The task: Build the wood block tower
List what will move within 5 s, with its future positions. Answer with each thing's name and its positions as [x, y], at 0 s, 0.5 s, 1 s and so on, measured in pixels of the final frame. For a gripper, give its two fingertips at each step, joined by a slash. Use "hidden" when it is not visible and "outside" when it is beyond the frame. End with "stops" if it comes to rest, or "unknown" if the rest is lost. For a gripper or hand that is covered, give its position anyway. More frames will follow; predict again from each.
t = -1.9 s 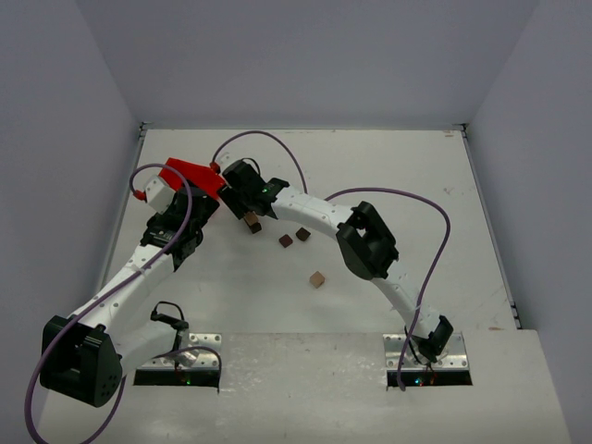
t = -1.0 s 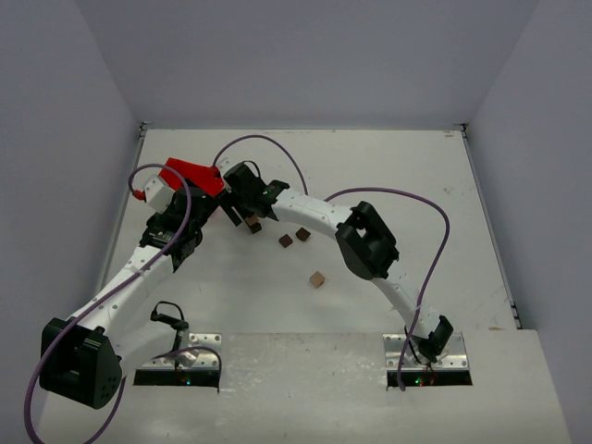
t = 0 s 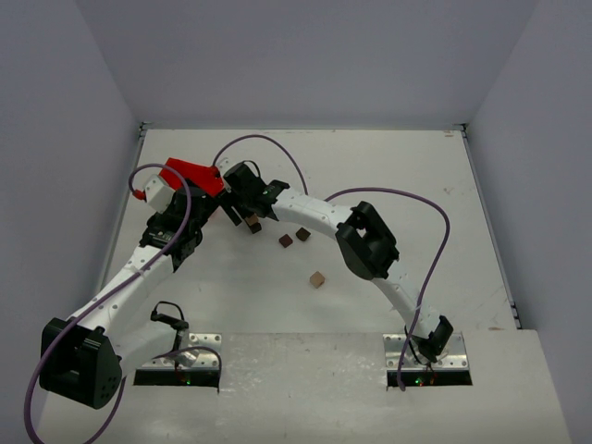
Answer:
robot's right gripper: [232, 214]/[249, 200] [231, 214]/[247, 201] [230, 213]/[248, 200] [242, 199]/[268, 178] [281, 246]/[305, 226] [273, 261]/[297, 244] [273, 252]/[295, 240] [281, 242]/[289, 238] [276, 232]/[282, 229] [247, 201]/[254, 197] [243, 203]/[249, 199]

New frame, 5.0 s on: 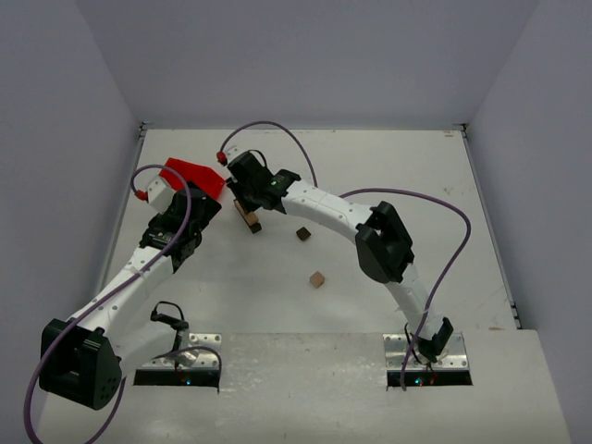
robot's right gripper: [243, 203]/[249, 199] [241, 204]/[247, 200] [240, 202]/[246, 198] [239, 203]/[245, 199] [238, 204]/[247, 198] [236, 205]/[248, 197] [235, 215]/[260, 197] [281, 249]/[307, 230] [303, 280]/[326, 264] [313, 277]/[319, 274] [271, 230]/[278, 226]

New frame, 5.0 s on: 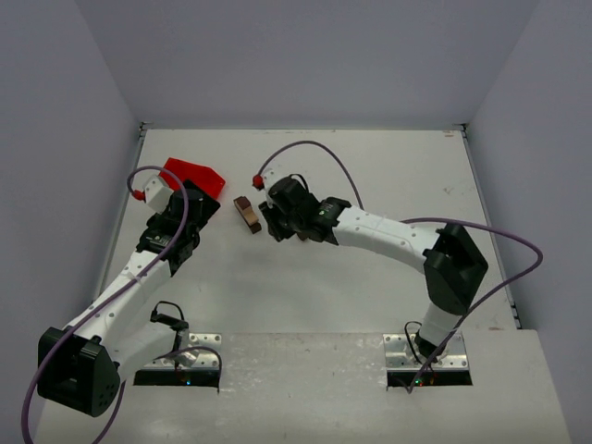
robot's right gripper: [271, 230]/[277, 226] [233, 199]/[239, 195] [237, 195]/[243, 190] [238, 196]/[244, 192] [237, 195]/[242, 191] [237, 196]/[242, 191] [237, 197]/[242, 192] [234, 199]/[245, 190] [233, 199]/[247, 189] [223, 204]/[247, 185] [266, 177]/[295, 162]

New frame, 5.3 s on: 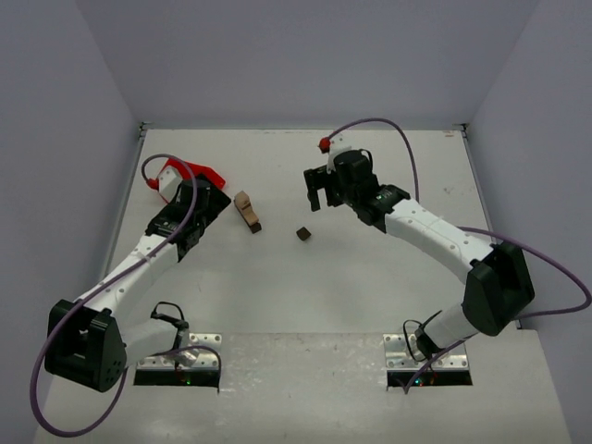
robot's left gripper: [198, 218]/[221, 198] [219, 210]/[219, 210] [227, 210]/[227, 210] [229, 207]/[229, 207] [232, 206]/[232, 206] [233, 206]/[233, 206] [234, 205]/[234, 205] [235, 205]/[235, 205] [235, 205]/[235, 205] [229, 203]/[229, 203] [190, 210]/[215, 189]
robot's right gripper: [307, 194]/[337, 184] [320, 211]/[350, 203] [321, 213]/[351, 206] [322, 214]/[351, 206] [322, 214]/[352, 207] [323, 214]/[354, 206] [324, 214]/[354, 206] [323, 214]/[353, 206] [323, 214]/[353, 206] [323, 214]/[352, 207] [319, 225]/[347, 215]

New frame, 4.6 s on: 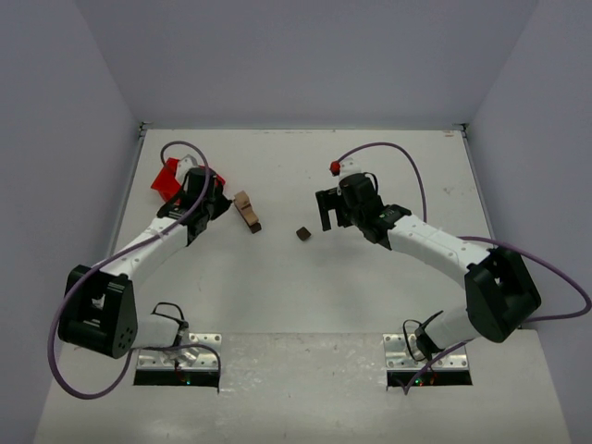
dark brown wood block: [303, 234] [303, 234] hidden hidden [302, 241] [293, 262] [286, 233] [283, 208] stops
robot's left gripper: [225, 201]/[225, 201] [187, 211]/[212, 189] [186, 215]/[211, 193] [185, 217]/[210, 195] [185, 217]/[210, 195] [187, 217]/[212, 196] [238, 203]/[259, 204] [265, 211]/[274, 224] [277, 212]/[283, 225] [280, 209]/[284, 218] [284, 209]/[286, 214]
robot's right gripper: [322, 215]/[352, 207] [318, 231]/[345, 219] [300, 251]/[323, 233] [299, 244]/[312, 234] [301, 240]/[306, 236] [297, 263]/[302, 263] [286, 248]/[287, 247] [286, 212]/[286, 210] [286, 215]/[285, 213] stops

